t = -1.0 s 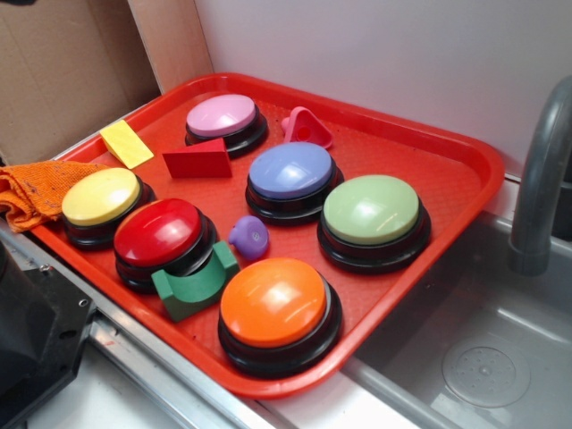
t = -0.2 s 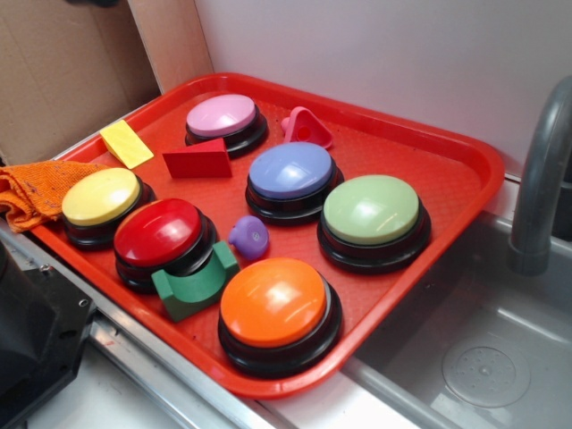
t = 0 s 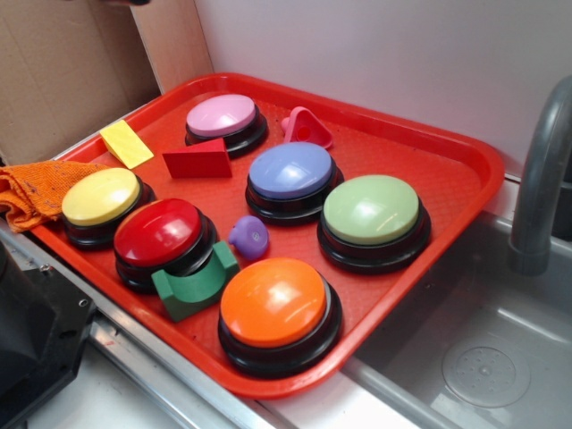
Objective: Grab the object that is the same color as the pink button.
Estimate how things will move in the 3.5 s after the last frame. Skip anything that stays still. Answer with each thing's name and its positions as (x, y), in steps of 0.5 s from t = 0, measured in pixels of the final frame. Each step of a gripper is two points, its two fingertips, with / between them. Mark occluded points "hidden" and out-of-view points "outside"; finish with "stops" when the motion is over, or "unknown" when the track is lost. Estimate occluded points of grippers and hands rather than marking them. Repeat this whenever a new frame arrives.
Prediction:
pink triangular toy: (307, 129) (307, 129) (307, 129) (307, 129) (307, 129) (303, 124) (286, 99) (268, 75)
robot's right gripper: (83, 1)/(140, 5) (175, 36)/(230, 40) (228, 77)/(280, 85) (273, 100)/(323, 111) (290, 114)/(339, 128) (300, 123)/(339, 135) (302, 124)/(325, 130) (274, 78)/(299, 81)

